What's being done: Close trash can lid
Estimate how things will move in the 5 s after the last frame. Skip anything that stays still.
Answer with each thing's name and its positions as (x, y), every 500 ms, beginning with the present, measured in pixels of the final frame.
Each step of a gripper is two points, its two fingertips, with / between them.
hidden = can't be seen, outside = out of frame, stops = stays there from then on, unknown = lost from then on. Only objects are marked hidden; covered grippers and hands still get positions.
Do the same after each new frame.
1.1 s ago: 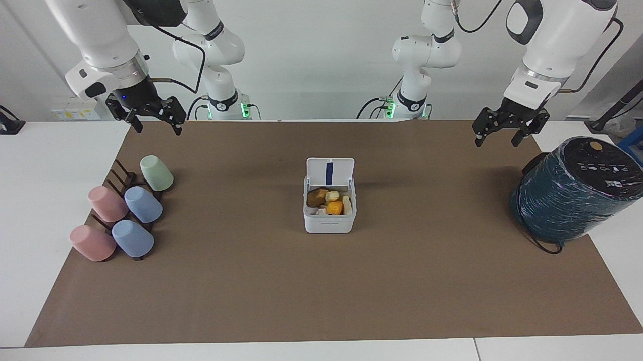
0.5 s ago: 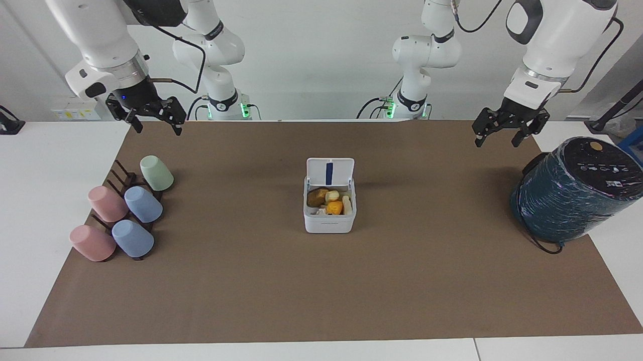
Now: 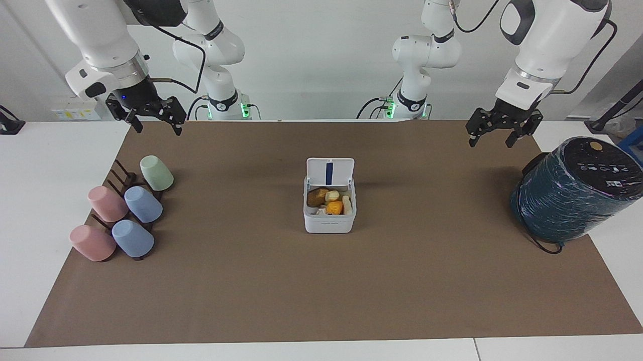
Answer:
white trash can lid: (330, 171) (330, 171) (330, 171) (330, 171) (330, 171) (330, 175) (330, 185) (330, 192) stops
robot's left gripper: (472, 144)/(506, 144) (425, 143)/(444, 142) (395, 142)/(395, 142) (362, 142)/(363, 142) (340, 157)/(340, 157) (332, 174)/(332, 174) (336, 189)/(336, 189) (329, 204)/(329, 204) (329, 210)/(329, 210) (328, 211)/(329, 211) (370, 202)/(370, 202)

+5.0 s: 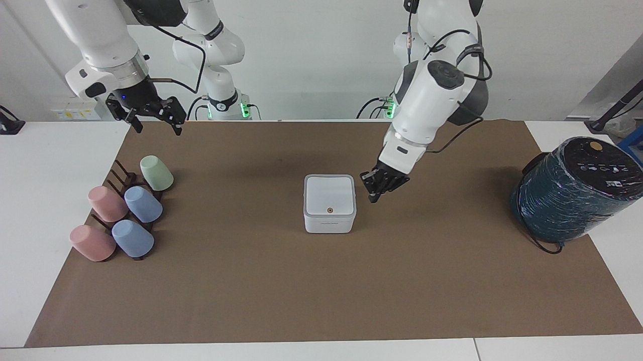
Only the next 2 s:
robot's left gripper: (373, 201)/(374, 201) (457, 165)/(460, 164) (504, 138)/(512, 137) (496, 138)/(527, 135) (497, 144)/(533, 142)

